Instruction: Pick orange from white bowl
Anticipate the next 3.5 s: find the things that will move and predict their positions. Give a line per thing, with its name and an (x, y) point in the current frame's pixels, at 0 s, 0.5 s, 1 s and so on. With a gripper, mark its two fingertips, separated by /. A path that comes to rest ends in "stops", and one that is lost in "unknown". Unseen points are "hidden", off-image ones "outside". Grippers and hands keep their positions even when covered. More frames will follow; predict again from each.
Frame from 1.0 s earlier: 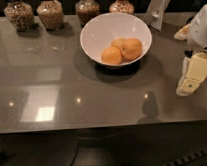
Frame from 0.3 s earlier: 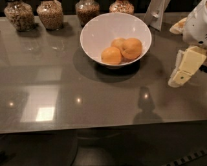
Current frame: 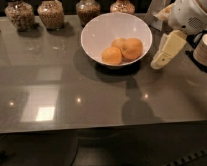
robot gripper: (154, 66)/(155, 16) (138, 50)/(147, 5) (134, 53)/(145, 9) (129, 56)/(142, 21) (125, 58)/(137, 32) (124, 59)/(135, 38) (124, 59)/(134, 40) (124, 59)/(134, 41)

